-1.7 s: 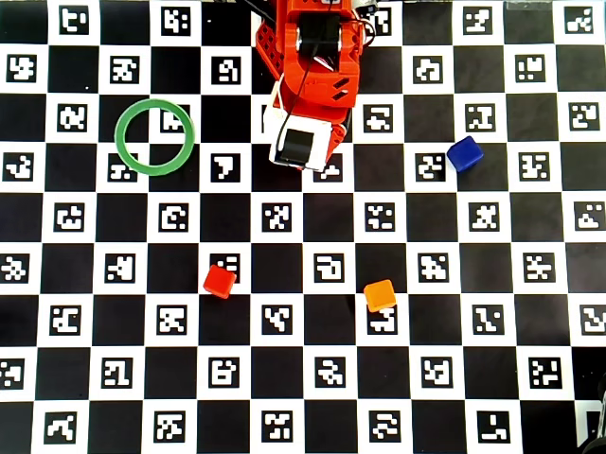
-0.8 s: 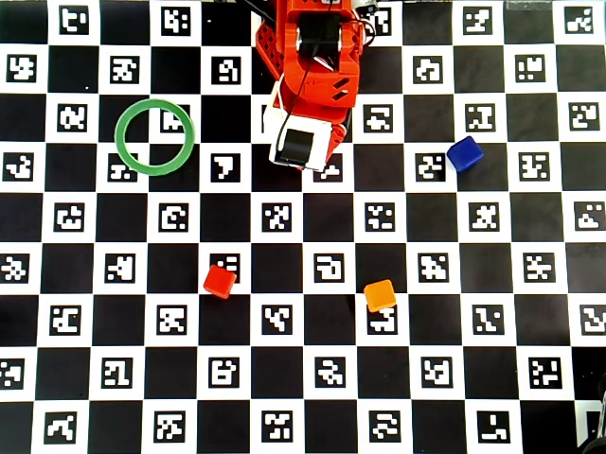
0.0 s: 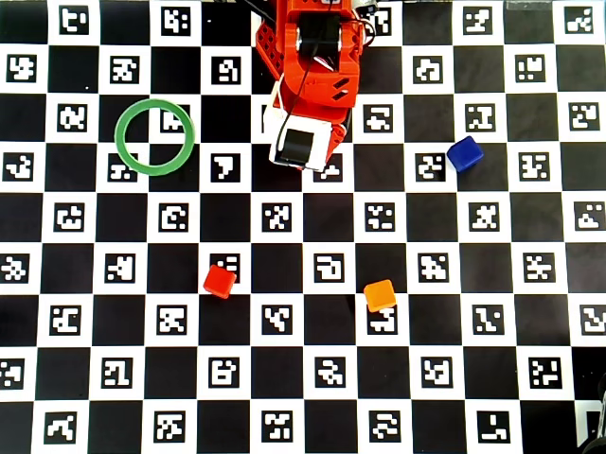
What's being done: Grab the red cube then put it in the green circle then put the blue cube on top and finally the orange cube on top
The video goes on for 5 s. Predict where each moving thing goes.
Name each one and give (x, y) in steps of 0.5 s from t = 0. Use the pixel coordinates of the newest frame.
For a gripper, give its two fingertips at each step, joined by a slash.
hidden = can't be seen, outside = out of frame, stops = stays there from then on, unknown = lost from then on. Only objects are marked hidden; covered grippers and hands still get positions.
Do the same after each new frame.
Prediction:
red robot gripper: (299, 167)/(304, 168) (299, 167)/(304, 168) (299, 167)/(304, 168) (299, 167)/(304, 168) (299, 167)/(304, 168) (299, 167)/(304, 168) (299, 167)/(304, 168) (299, 167)/(304, 168) (299, 167)/(304, 168) (298, 165)/(307, 168) (286, 172)/(295, 185)

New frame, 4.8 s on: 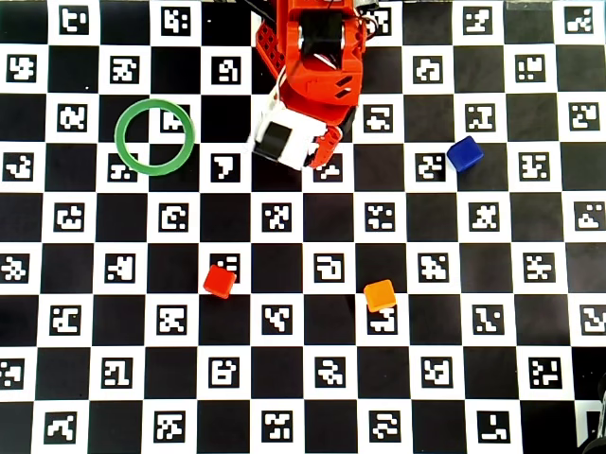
red cube: (220, 281) (220, 281) (220, 281) (220, 281) (220, 281) (219, 283) (219, 285) hidden hidden hidden (154, 129)
red robot gripper: (297, 161)/(312, 166) (269, 190)/(270, 212) (240, 219)/(228, 257) (222, 242)/(201, 293) (220, 257)/(195, 312) (221, 266)/(199, 314) (219, 264)/(202, 304) (214, 250)/(202, 282) (195, 157)/(188, 190) (165, 112)/(167, 143) (154, 117)/(156, 149)

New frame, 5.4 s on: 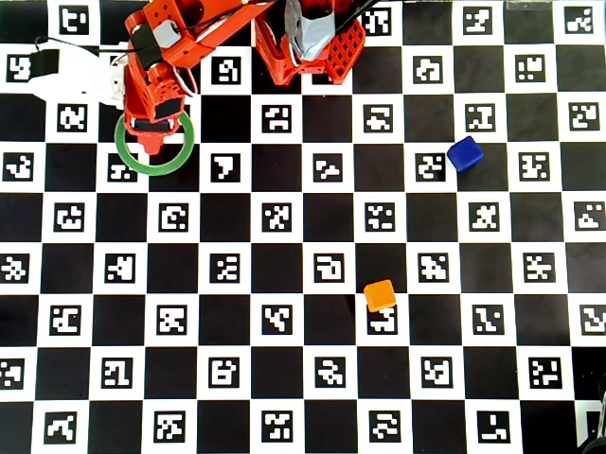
red robot gripper: (151, 119)/(153, 153) (151, 120)/(155, 160) (152, 119)/(162, 184) (145, 107)/(127, 181) (187, 127)/(169, 199) (341, 142)/(351, 218) (432, 125)/(463, 195) (450, 126)/(491, 185) (457, 130)/(495, 188) (459, 133)/(490, 191) (459, 137)/(490, 191)

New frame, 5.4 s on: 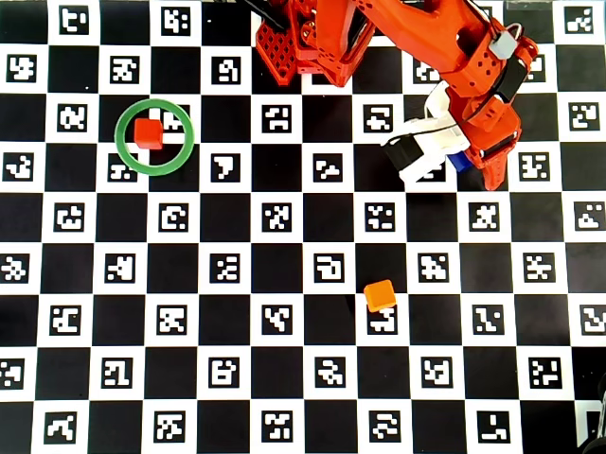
blue cube: (465, 153) (457, 170) hidden (186, 144) (157, 125) (141, 118) (142, 125) (145, 128) stops
red robot gripper: (458, 140)/(491, 189) (450, 157)/(472, 196) (380, 187)/(383, 220) (185, 131)/(186, 166) (155, 113)/(154, 148) (138, 105)/(136, 140) (140, 112)/(137, 146) (142, 115)/(140, 149) (144, 116)/(143, 155) (145, 115)/(153, 165) (140, 107)/(146, 175)

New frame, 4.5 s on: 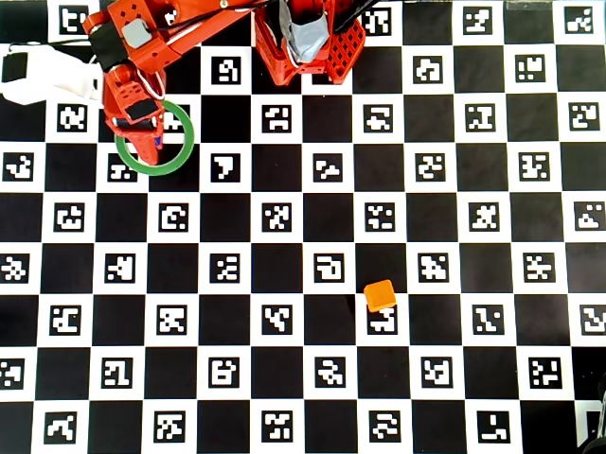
red robot gripper: (145, 115)/(153, 165) (140, 107)/(146, 175) (241, 170)/(238, 243) (334, 229)/(328, 304) (378, 264)/(395, 329) (386, 278)/(421, 339) (380, 280)/(414, 338) (376, 283)/(404, 344) (374, 283)/(397, 336) (374, 282)/(388, 318) (342, 258)/(346, 291)

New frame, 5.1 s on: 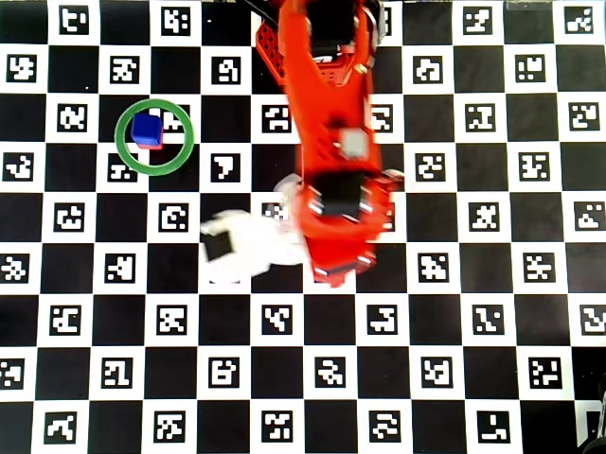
orange cube: hidden (153, 162) (138, 111) (145, 115) (141, 117) (139, 120) (138, 121) (138, 121) hidden (140, 120) (140, 120)
red robot gripper: (334, 252)/(336, 285) (155, 149)/(152, 184) (136, 97)/(132, 132) (142, 102)/(138, 137) (139, 104)/(134, 139) (137, 106)/(133, 141) (137, 107)/(133, 142) (138, 106)/(138, 154) (159, 116)/(153, 186) (227, 163)/(214, 212) (285, 202)/(287, 211)

